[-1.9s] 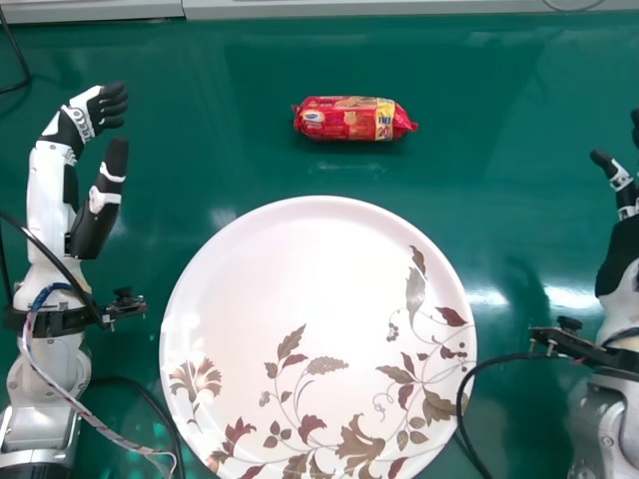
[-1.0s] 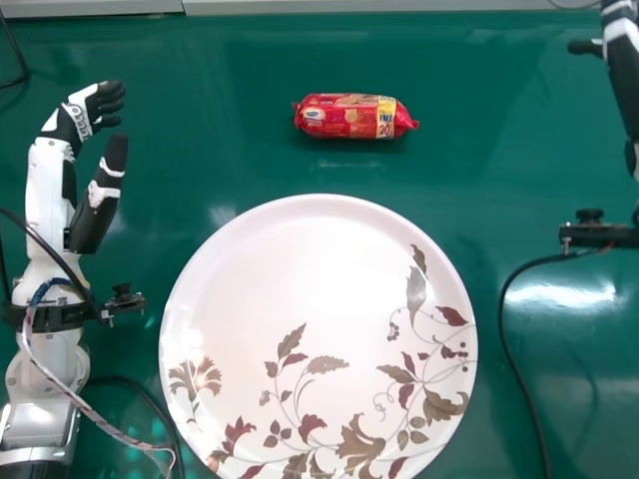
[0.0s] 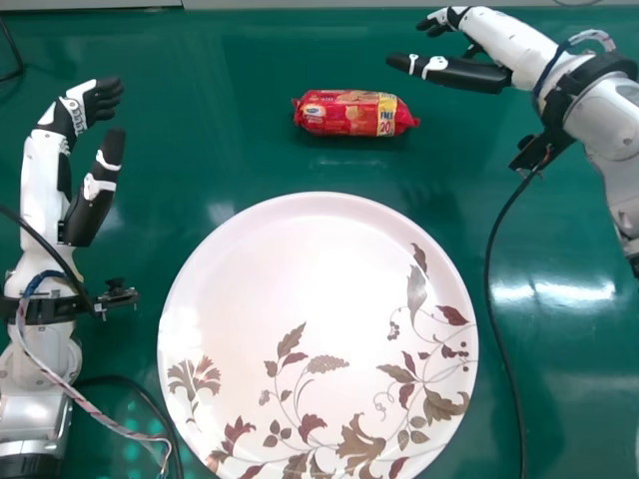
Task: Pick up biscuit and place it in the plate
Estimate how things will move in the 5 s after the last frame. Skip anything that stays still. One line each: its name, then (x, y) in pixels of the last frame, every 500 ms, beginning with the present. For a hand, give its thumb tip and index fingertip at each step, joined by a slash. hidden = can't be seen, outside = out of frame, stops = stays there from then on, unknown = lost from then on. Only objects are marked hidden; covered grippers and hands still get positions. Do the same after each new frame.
left robot hand: (116, 132)/(118, 81) (117, 131)/(119, 79) (119, 131)/(122, 79) (121, 131)/(123, 79) (120, 131)/(122, 78) (123, 134)/(123, 78) (122, 137)/(122, 81) (119, 139)/(120, 84) (116, 140)/(118, 84) (116, 141)/(118, 84) (133, 119)/(129, 75)
right robot hand: (388, 60)/(417, 27) (376, 104)/(403, 70) (369, 127)/(396, 90) (367, 115)/(395, 81) (359, 111)/(386, 76) (351, 129)/(376, 86) (349, 119)/(371, 89) (348, 88)/(366, 85) (341, 75)/(360, 79) (330, 103)/(357, 73) (338, 119)/(367, 80)

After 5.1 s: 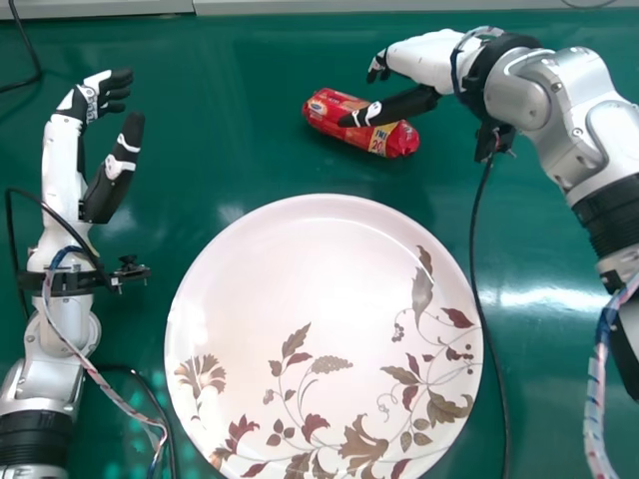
red biscuit packet: (359, 123) (359, 123) (359, 123) (356, 116) (350, 81) (344, 81) (337, 176) (325, 267) (317, 311) (319, 332) (320, 340)
left robot hand: (137, 115)/(131, 73) (140, 117)/(135, 71) (137, 116)/(134, 69) (137, 116)/(134, 68) (140, 117)/(136, 69) (145, 119)/(141, 72) (148, 120)/(146, 76) stops
right robot hand: (339, 122)/(369, 81) (343, 148)/(378, 108) (340, 147)/(372, 109) (338, 134)/(366, 101) (333, 103)/(363, 63) (324, 108)/(359, 57) (317, 207)/(351, 151) (307, 298)/(337, 243) (301, 339)/(320, 282) (305, 349)/(307, 273) (327, 284)/(331, 200)

